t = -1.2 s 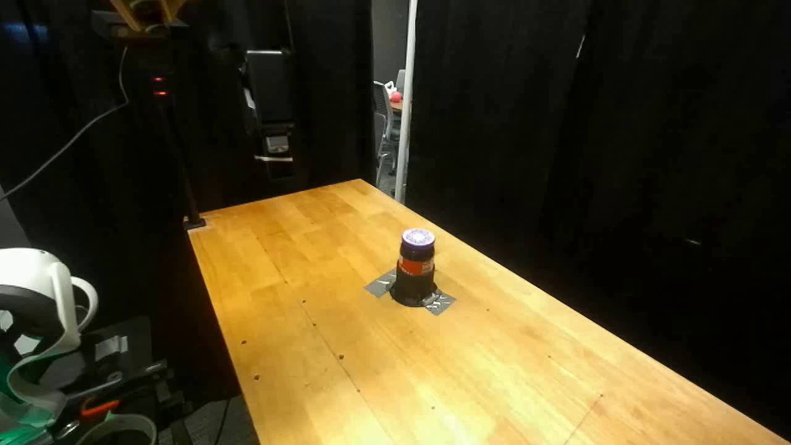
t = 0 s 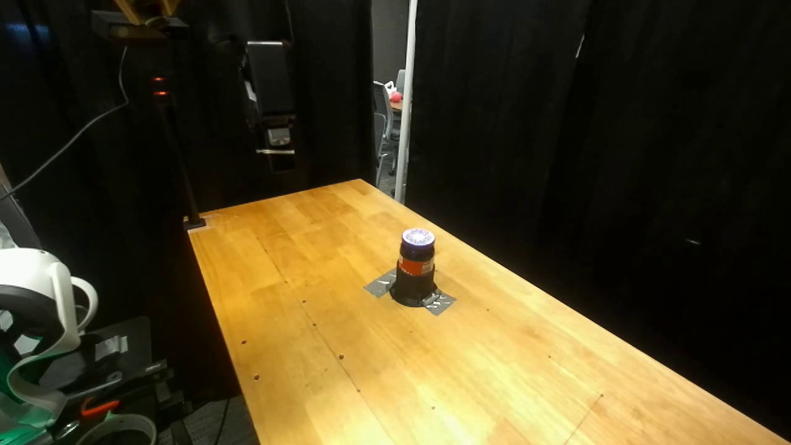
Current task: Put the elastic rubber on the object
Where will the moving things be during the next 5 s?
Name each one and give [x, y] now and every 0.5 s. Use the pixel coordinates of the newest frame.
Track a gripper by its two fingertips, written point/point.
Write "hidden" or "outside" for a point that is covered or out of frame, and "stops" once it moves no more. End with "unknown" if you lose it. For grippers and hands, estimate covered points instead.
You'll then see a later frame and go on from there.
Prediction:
thin pale rubber band: [274, 151] [274, 151] [277, 152] [294, 158] [312, 164] [334, 169] [365, 178] [387, 189] [408, 204] [426, 220] [433, 236]
gripper: [287, 170]/[273, 164] [287, 170]/[273, 164] [287, 170]/[273, 164] [287, 170]/[273, 164] [306, 182]/[288, 173] [349, 184]/[327, 173] [382, 190]/[357, 176] [400, 201]/[376, 186] [422, 218]/[398, 201] [441, 235]/[417, 216] [444, 251]/[421, 232]

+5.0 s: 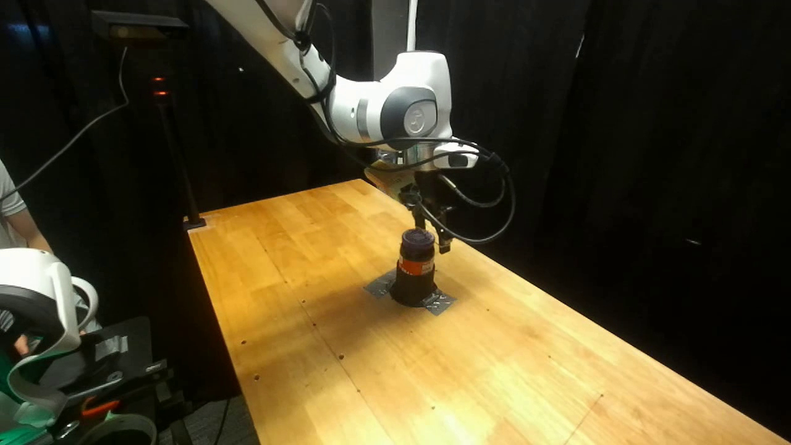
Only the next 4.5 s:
thin pale rubber band: [433, 236] [421, 248] stops
gripper: [444, 251]/[421, 232] [433, 262]/[412, 241] [430, 259]/[409, 237] [417, 268]/[395, 245] [413, 272]/[393, 250] [397, 269]/[389, 259] [392, 261]/[390, 258] [394, 261]/[391, 257] [382, 253]/[379, 249] [380, 249]/[377, 245]

